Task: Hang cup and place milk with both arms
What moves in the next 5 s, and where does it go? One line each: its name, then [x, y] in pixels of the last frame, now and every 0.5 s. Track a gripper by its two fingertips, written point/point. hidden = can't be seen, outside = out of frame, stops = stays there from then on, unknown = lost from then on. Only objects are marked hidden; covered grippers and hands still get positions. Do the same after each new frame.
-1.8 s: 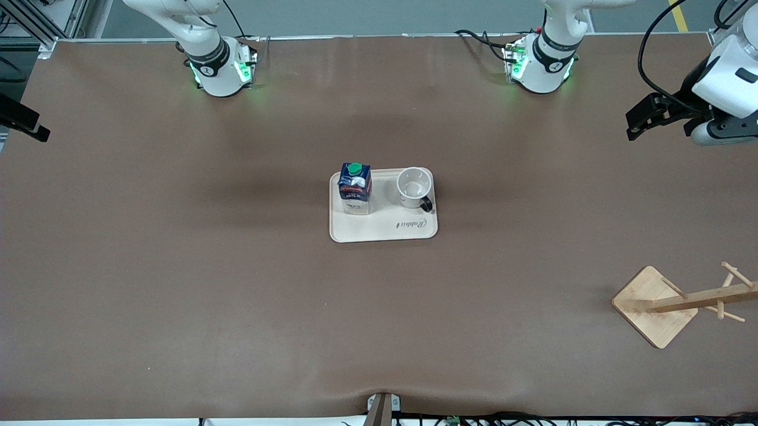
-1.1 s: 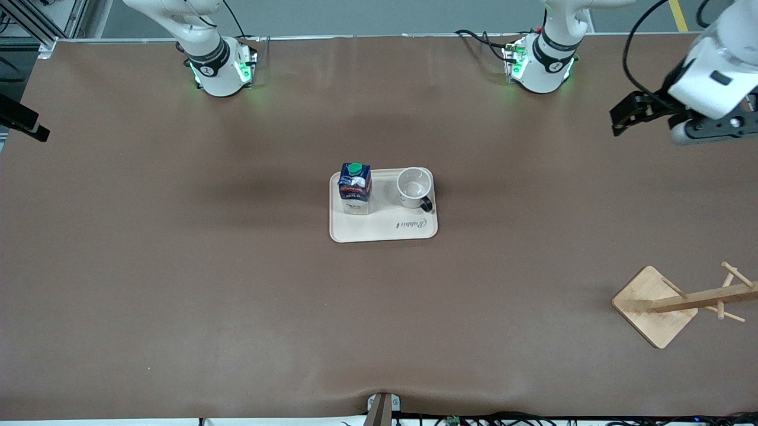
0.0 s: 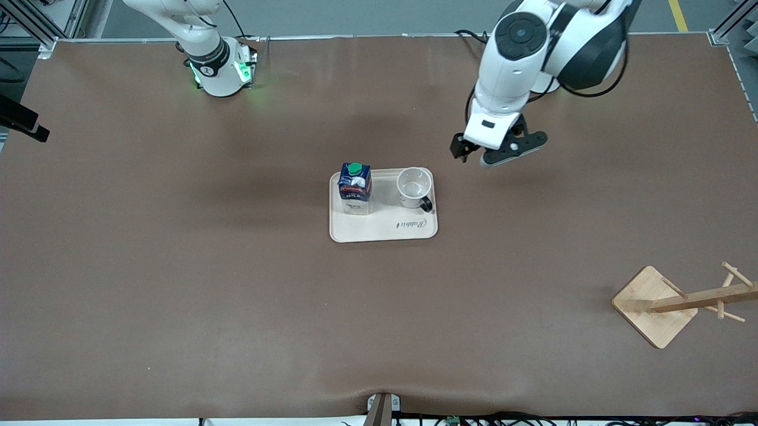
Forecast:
white smiley mug with black handle: [415, 188] [415, 188] [415, 188] [415, 188] [421, 198] [451, 206] [514, 214] [586, 214] [652, 209] [671, 216] [686, 226]
robot's left gripper: [464, 158]/[499, 145] [428, 170]/[453, 156] [418, 182]/[438, 169] [419, 181]/[426, 177] [427, 189]/[428, 189] [466, 197]/[468, 196] [537, 210]/[539, 209] [614, 209]/[617, 209] [679, 210]/[682, 210] [693, 220]/[696, 220] [719, 232]/[722, 232]
robot's right gripper: outside/[46, 137] outside/[45, 138] outside/[45, 138] outside/[45, 139] outside/[45, 139] [9, 147]/[57, 151] [36, 169]/[80, 174] [80, 177]/[120, 181] [160, 169]/[198, 170] [261, 174]/[298, 180] [315, 179]/[349, 189]

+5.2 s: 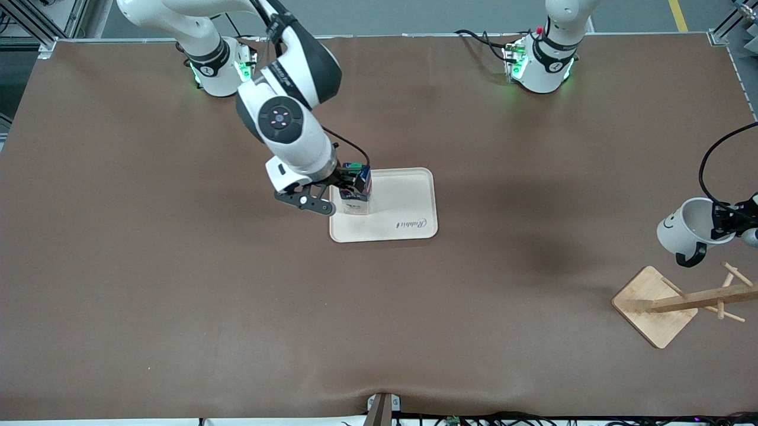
white smiley mug with black handle: [692, 230] [699, 232] [709, 235] [720, 238] [718, 250] [711, 266] [709, 270] stops
blue and white milk carton: [354, 188] [354, 188] [353, 187] [352, 186] [294, 191] [216, 197] [188, 198] [178, 197] [168, 195] stops
robot's left gripper: [715, 235]/[718, 236] [719, 237]/[722, 238] [733, 239]/[735, 240] [745, 242]/[748, 243] [754, 251]/[757, 252] [738, 251]/outside [726, 226]/outside [692, 198]/[745, 193] [661, 169]/[715, 166] [641, 137]/[695, 135] [634, 120]/[686, 118]
robot's right gripper: [320, 181]/[353, 191] [329, 185]/[362, 195] [335, 182]/[367, 192] [340, 176]/[364, 185] [310, 178]/[331, 188] [195, 188]/[215, 197] [135, 208]/[155, 212] [129, 202]/[147, 206] [135, 190]/[152, 194] [131, 184]/[159, 191] [122, 186]/[155, 193]

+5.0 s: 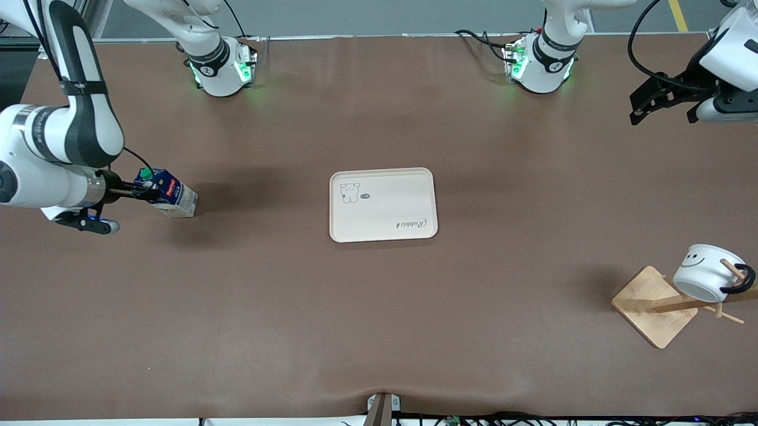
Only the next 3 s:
robot's left gripper: [634, 121]/[686, 119] [645, 117]/[697, 113] [650, 118]/[702, 114] stops
robot's right gripper: [123, 185]/[156, 193] [88, 182]/[127, 189] [53, 181]/[99, 187] [48, 165]/[96, 169] [5, 137]/[60, 139] outside/[53, 128] outside/[52, 128]

